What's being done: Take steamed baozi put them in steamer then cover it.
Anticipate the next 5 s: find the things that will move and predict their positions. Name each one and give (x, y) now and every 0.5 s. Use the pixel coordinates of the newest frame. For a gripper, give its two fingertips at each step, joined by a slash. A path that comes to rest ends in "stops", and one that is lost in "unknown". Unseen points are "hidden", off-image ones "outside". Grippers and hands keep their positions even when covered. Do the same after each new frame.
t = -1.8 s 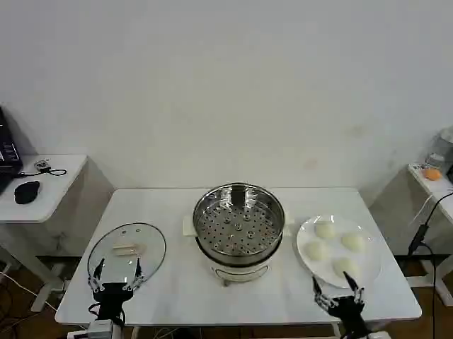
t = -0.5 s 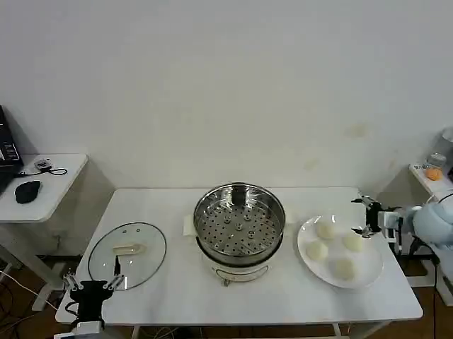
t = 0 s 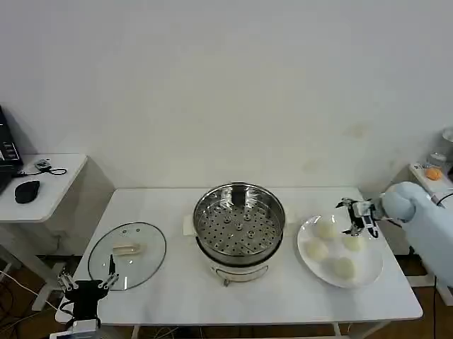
white baozi: (326, 230) (326, 230) (326, 228) (326, 215) (309, 187) (264, 176) (235, 189) (234, 196) (232, 204) stops
robot's left gripper: (78, 252)/(112, 252) (73, 254)/(107, 254) (71, 254)/(105, 254) (71, 254)/(105, 254) (68, 253)/(103, 252) (60, 252)/(95, 251) (58, 256)/(94, 255) (58, 256)/(94, 254) (57, 255)/(93, 253) (65, 248)/(100, 247) (79, 237)/(112, 240)
robot's right gripper: (334, 237)/(329, 217) (327, 243)/(321, 223) (326, 238)/(321, 223) (331, 221)/(325, 206) (297, 185)/(290, 168) (247, 191)/(235, 176) (239, 208)/(225, 197) (239, 214)/(224, 206) (240, 214)/(221, 204) (260, 196)/(241, 180) (319, 216)/(308, 194)

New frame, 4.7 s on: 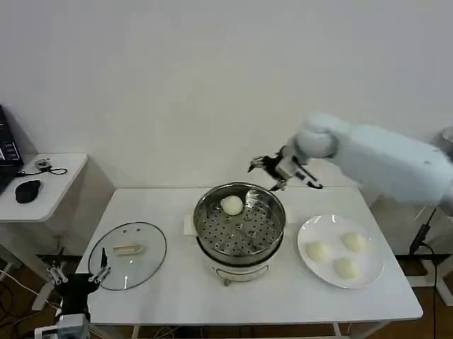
white baozi: (316, 250) (316, 250) (316, 250) (316, 250) (316, 250) (318, 247) (320, 228) (300, 206) (249, 206) (226, 211) (221, 218)
robot's left gripper: (70, 243)/(105, 244) (82, 236)/(115, 240) (82, 239)/(114, 243) (80, 240)/(113, 244) (80, 241)/(112, 244) (80, 240)/(113, 244) (81, 239)/(114, 242) (85, 238)/(117, 242) (77, 237)/(110, 240) (72, 237)/(105, 240) (70, 238)/(104, 241)
robot's right gripper: (285, 194)/(269, 176) (331, 236)/(321, 213) (333, 263)/(325, 240) (323, 263)/(316, 241) (317, 262)/(311, 243) (318, 257)/(313, 243) (326, 231)/(323, 216) (288, 200)/(285, 183) (235, 214)/(231, 197) (220, 232)/(218, 216) (214, 239)/(212, 218)

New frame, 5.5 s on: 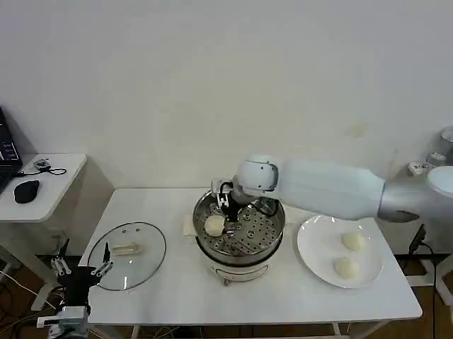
white baozi: (345, 268) (345, 268) (345, 268) (345, 268) (345, 268) (347, 268) (348, 267) (350, 253) (331, 210) (285, 195) (269, 211)
robot's left gripper: (74, 237)/(108, 239) (83, 236)/(116, 240) (92, 236)/(124, 241) (92, 240)/(124, 244) (87, 243)/(119, 247) (85, 243)/(117, 247) (85, 243)/(117, 247) (84, 241)/(116, 245) (79, 240)/(111, 244) (68, 244)/(101, 247) (57, 249)/(92, 251)
robot's right gripper: (221, 230)/(218, 207) (275, 216)/(270, 191) (343, 246)/(335, 221) (362, 274)/(352, 249) (352, 281)/(343, 257) (350, 283)/(342, 261) (350, 279)/(343, 260) (350, 260)/(343, 241) (327, 217)/(321, 197) (280, 210)/(270, 191) (249, 231)/(235, 215)

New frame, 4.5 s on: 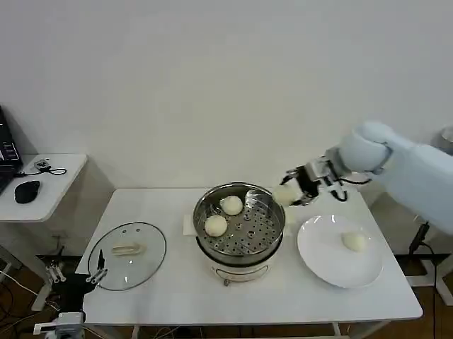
white baozi: (285, 195) (269, 211) (254, 227) (242, 241) stops
robot's left gripper: (68, 244)/(101, 247) (57, 249)/(92, 251) (55, 250)/(91, 251) (55, 250)/(90, 251) (55, 248)/(91, 250) (62, 244)/(96, 246) (74, 239)/(107, 241) (83, 239)/(115, 242) (77, 242)/(109, 245) (73, 242)/(105, 245) (71, 243)/(103, 246)
robot's right gripper: (280, 210)/(270, 191) (249, 231)/(235, 215) (250, 244)/(234, 230) (254, 253)/(232, 239) (253, 243)/(233, 227) (265, 215)/(252, 193) (336, 215)/(329, 192) (362, 241)/(356, 219) (359, 246)/(353, 225) (354, 251)/(348, 230) (353, 251)/(349, 233)

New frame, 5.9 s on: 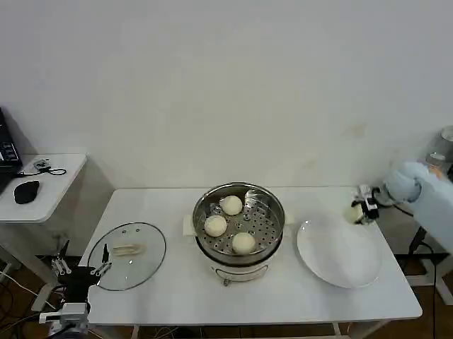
white baozi: (354, 213) (307, 181) (264, 192) (256, 210) (256, 216) (257, 220) stops
robot's left gripper: (74, 238)/(106, 241) (79, 236)/(111, 238) (77, 235)/(109, 238) (74, 237)/(107, 239) (72, 237)/(105, 239) (72, 236)/(105, 238) (82, 238)/(113, 240) (90, 242)/(119, 249) (107, 246)/(124, 259) (122, 240)/(130, 255) (123, 233)/(129, 247)
robot's right gripper: (350, 221)/(347, 205) (295, 190)/(293, 172) (256, 205)/(257, 187) (253, 224)/(255, 207) (255, 230)/(257, 208) (252, 215)/(256, 192) (244, 175)/(257, 154) (299, 168)/(325, 157) (364, 203)/(394, 201) (388, 212)/(422, 214) (395, 217)/(430, 219)

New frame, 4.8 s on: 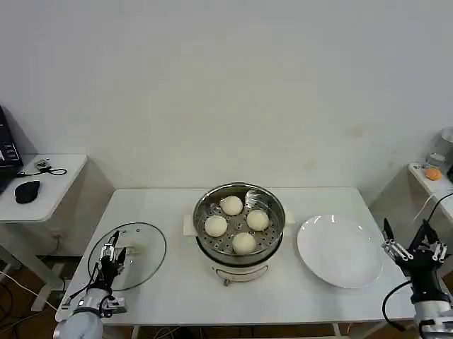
round glass lid: (127, 256) (127, 256) (127, 256) (124, 250) (120, 239) (136, 214) (179, 208) (220, 211) (238, 217) stops
robot's left gripper: (123, 234)/(129, 248) (123, 232)/(128, 246) (126, 235)/(126, 235) (123, 233)/(123, 233) (119, 218)/(119, 218) (132, 191)/(132, 191) (185, 184)/(185, 184) (220, 185)/(220, 185) (241, 193)/(241, 193) (246, 196)/(246, 196) (242, 196)/(242, 196)
robot's right gripper: (392, 216)/(426, 217) (397, 217)/(432, 220) (397, 219)/(433, 222) (393, 220)/(428, 222) (383, 222)/(418, 223) (368, 225)/(402, 223) (360, 229)/(393, 227) (353, 233)/(385, 230) (346, 236)/(377, 233) (341, 238)/(372, 235) (337, 240)/(368, 236)

